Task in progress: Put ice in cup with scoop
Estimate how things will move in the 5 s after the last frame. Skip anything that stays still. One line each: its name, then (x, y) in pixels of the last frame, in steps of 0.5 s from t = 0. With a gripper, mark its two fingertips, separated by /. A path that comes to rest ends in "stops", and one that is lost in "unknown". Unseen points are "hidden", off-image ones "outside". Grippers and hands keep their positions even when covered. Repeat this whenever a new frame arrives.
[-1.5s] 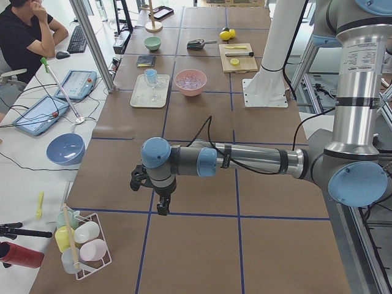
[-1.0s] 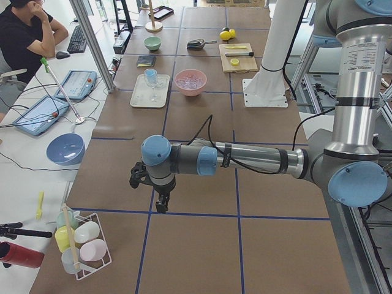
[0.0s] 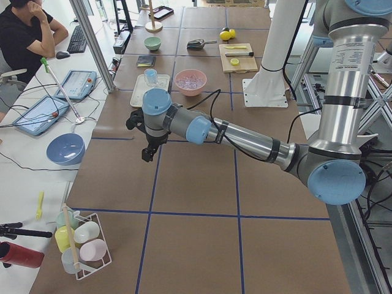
metal scoop: (198, 44) (198, 44) (198, 44) (198, 44) (198, 44) (198, 44) (198, 44) (198, 44) (196, 40) (191, 34) (187, 27)
robot's left gripper: (151, 157)/(164, 141) (159, 127)/(175, 118) (164, 111)/(180, 105) (165, 106)/(181, 101) (166, 105)/(182, 99) (168, 104)/(184, 98) (171, 104)/(186, 98) (173, 104)/(187, 98) (173, 103)/(188, 97) (173, 101)/(188, 95) (174, 98)/(188, 93)
robot's right gripper: (193, 1)/outside (191, 1)/outside (191, 9)/(191, 5) (195, 24)/(196, 19) (205, 34)/(204, 29) (209, 43)/(210, 37) (209, 47)/(210, 42) (209, 46)/(210, 43) (210, 45)/(210, 43) (206, 40)/(207, 38) (198, 28)/(198, 28)

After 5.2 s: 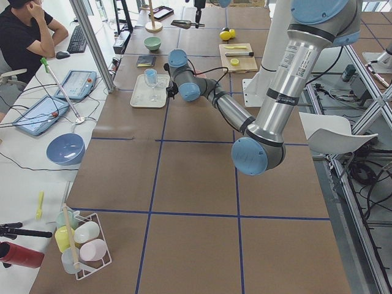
metal scoop: (184, 24) (182, 26) (180, 28) (181, 30) (182, 33) (184, 35) (186, 38) (189, 41) (190, 44) (190, 48) (187, 53)
robot's left gripper: (173, 98)/(188, 92) (173, 98)/(188, 92) (173, 97)/(188, 92) (173, 97)/(188, 91) (172, 96)/(187, 93) (179, 100)/(194, 97) (186, 102)/(200, 99) (188, 101)/(202, 100) (186, 100)/(200, 100) (185, 98)/(199, 96) (185, 98)/(199, 96)
robot's right gripper: (196, 28)/(196, 27) (195, 29)/(195, 28) (193, 30)/(192, 28) (193, 29)/(191, 28) (188, 23)/(186, 22) (188, 22)/(185, 21) (192, 28)/(189, 27) (193, 29)/(191, 28) (195, 31)/(192, 30) (195, 33)/(192, 33) (192, 36)/(189, 36)

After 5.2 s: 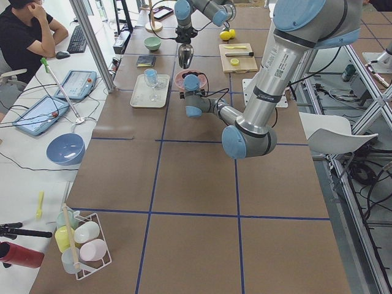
metal scoop: (186, 55) (187, 58) (189, 61) (191, 64) (191, 66) (191, 69) (191, 70) (190, 71) stops
robot's right gripper: (189, 38)/(186, 37) (191, 41)/(188, 41) (191, 42)/(188, 42) (192, 44)/(189, 44) (192, 46)/(189, 47) (191, 50)/(188, 50) (190, 53)/(187, 53) (191, 55)/(187, 55) (190, 59)/(187, 59) (189, 60)/(186, 60) (188, 63)/(185, 63)

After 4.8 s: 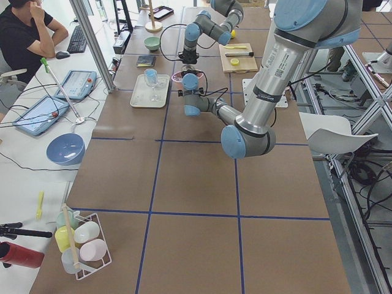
metal scoop: (188, 72) (188, 73) (187, 73) (186, 71) (184, 68) (179, 59) (170, 46) (165, 43) (162, 47) (163, 51) (164, 54)
robot's left gripper: (184, 95)/(197, 94) (183, 95)/(197, 94) (183, 95)/(197, 94) (182, 95)/(196, 94) (182, 96)/(196, 94) (177, 102)/(191, 101) (161, 114)/(175, 111) (145, 117)/(160, 111) (134, 124)/(150, 116) (130, 128)/(146, 120) (130, 128)/(146, 119)
robot's right gripper: (189, 62)/(186, 62) (188, 66)/(185, 65) (188, 69)/(186, 69) (188, 69)/(185, 68) (187, 66)/(184, 65) (183, 54)/(180, 54) (178, 42)/(175, 41) (177, 39)/(175, 38) (176, 43)/(174, 42) (177, 47)/(175, 46) (178, 50)/(176, 49)

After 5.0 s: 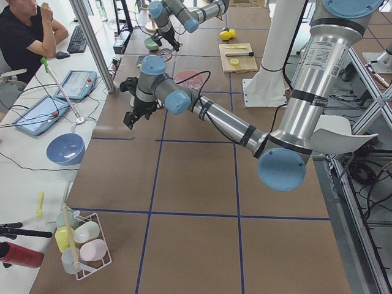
metal scoop: (164, 54) (164, 54) (163, 54) (163, 54) (163, 53) (162, 52) (163, 51) (164, 50) (165, 49) (165, 47) (165, 44)
robot's right gripper: (178, 50)/(176, 49) (177, 50)/(176, 49) (177, 49)/(176, 48) (177, 48)/(176, 46) (178, 46)/(176, 44) (176, 45)/(175, 44) (177, 45)/(176, 43) (178, 44)/(177, 42) (179, 41)/(177, 39) stops

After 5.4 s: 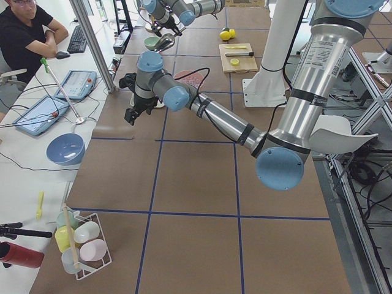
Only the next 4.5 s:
metal scoop: (165, 42) (172, 30) (179, 19) (186, 22) (191, 27) (194, 34) (196, 40) (197, 43) stops
robot's left gripper: (132, 124)/(147, 114) (133, 123)/(148, 113) (133, 124)/(148, 114) (135, 129)/(149, 118) (135, 133)/(149, 121) (135, 135)/(149, 123) (134, 134)/(148, 123) (134, 134)/(148, 122) (133, 134)/(147, 123) (134, 143)/(148, 130)
robot's right gripper: (181, 35)/(179, 33) (191, 19)/(189, 17) (195, 15)/(194, 13) (201, 22)/(201, 20) (204, 31)/(204, 29) (209, 40)/(209, 38) (209, 44)/(209, 42) (209, 44)/(209, 42) (207, 43)/(207, 37) (193, 27)/(194, 22)

